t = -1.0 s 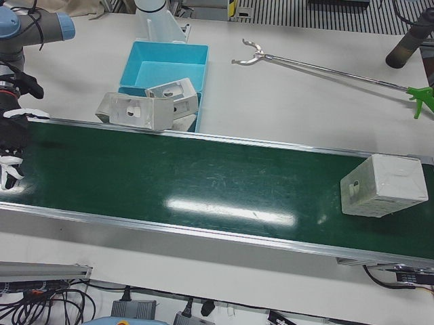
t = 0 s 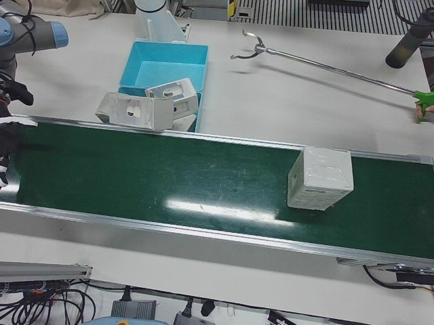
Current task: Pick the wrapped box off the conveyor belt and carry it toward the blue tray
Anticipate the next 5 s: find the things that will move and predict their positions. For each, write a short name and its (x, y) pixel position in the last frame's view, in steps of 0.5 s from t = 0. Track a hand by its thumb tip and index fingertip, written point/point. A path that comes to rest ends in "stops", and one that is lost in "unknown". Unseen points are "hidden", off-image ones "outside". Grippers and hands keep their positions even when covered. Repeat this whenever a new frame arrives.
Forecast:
large wrapped white box: (320, 178) (290, 175) (258, 171) (226, 167) (196, 164) (167, 161) (139, 158) (110, 155) (83, 151) (62, 148) (44, 146)
reacher tool with green handle: (339, 72) (313, 90) (349, 61) (356, 63) (310, 117) (292, 121) (279, 117) (266, 113) (354, 62) (362, 61) (331, 84)
small white carton: (173, 97) (172, 97) (248, 77) (309, 72) (327, 91) (330, 94) stops
small white carton: (141, 112) (141, 112) (156, 117) (165, 119) (161, 117) (201, 95) (250, 69) (298, 43) (304, 41) stops
small white carton: (115, 110) (115, 110) (118, 110) (120, 111) (119, 111) (121, 109) (123, 106) (126, 103) (282, 71) (344, 62) (359, 65)
small white carton: (171, 118) (171, 118) (170, 117) (170, 116) (170, 116) (170, 116) (170, 116) (170, 116) (170, 116) (167, 116) (162, 114)
five-fingered robot hand: (37, 124)/(7, 183) (32, 126)/(1, 182) (31, 126)/(0, 181) (31, 125)/(0, 182) (31, 123)/(1, 184) (30, 122)/(0, 183) (30, 122)/(0, 182) (29, 122)/(0, 180) (35, 120)/(5, 181) (36, 120)/(12, 177) (34, 120)/(20, 171)
human hand: (427, 108)/(419, 117) (406, 107)/(400, 115) outside outside (400, 142)/(397, 147) (387, 140)/(384, 145) (373, 139)/(370, 142) (358, 137)/(355, 140) outside outside outside

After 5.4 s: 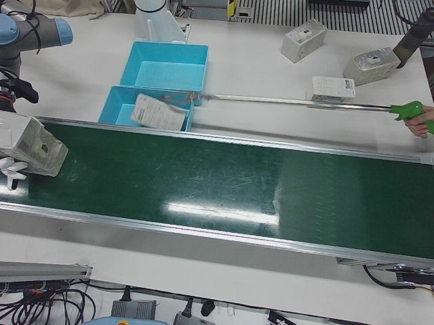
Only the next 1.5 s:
large wrapped white box: (28, 144) (53, 106) (78, 69) (117, 63)
reacher tool with green handle: (305, 104) (321, 113) (336, 122) (338, 126)
small white carton: (158, 113) (151, 119) (143, 124) (142, 125)
five-fingered robot hand: (33, 121)/(27, 166) (51, 82)/(55, 126) (70, 43)/(83, 85) (100, 39)/(118, 79)
human hand: (409, 122)/(406, 123) outside outside (429, 135)/(422, 137)

